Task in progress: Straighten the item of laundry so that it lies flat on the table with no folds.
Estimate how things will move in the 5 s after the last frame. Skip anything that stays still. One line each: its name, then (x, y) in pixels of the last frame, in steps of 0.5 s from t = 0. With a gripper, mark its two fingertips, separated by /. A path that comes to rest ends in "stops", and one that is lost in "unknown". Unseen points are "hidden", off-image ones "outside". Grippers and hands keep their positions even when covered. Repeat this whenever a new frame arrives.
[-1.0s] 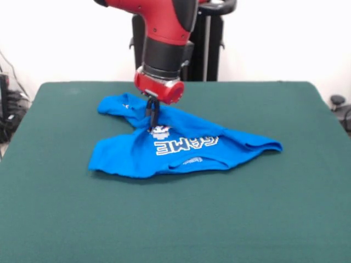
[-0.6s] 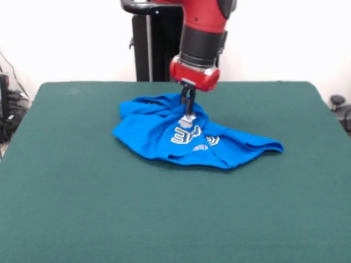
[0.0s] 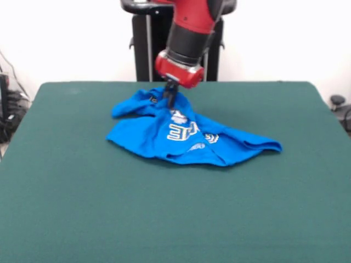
blue printed T-shirt: (181, 133) (160, 130) (154, 128) (154, 125) (154, 122) (155, 123) (157, 124) (160, 119) (163, 117) (166, 117) (168, 117)
gripper: (162, 106)/(162, 106) (122, 106)/(122, 106) (114, 104)/(114, 104) (125, 92)/(125, 92) (121, 74)/(121, 74) (135, 83)/(135, 83) (155, 95)/(155, 95) (172, 85)/(172, 85) (186, 75)/(186, 75) (202, 81)/(200, 80) (215, 85)/(203, 79)

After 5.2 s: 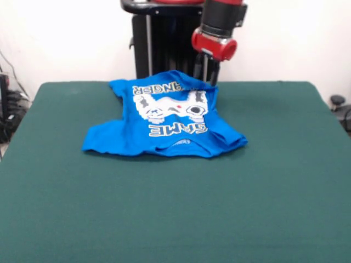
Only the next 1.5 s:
gripper: (209, 86)/(198, 80) (201, 98)/(189, 91) (198, 104)/(185, 97) (192, 103)/(178, 96)

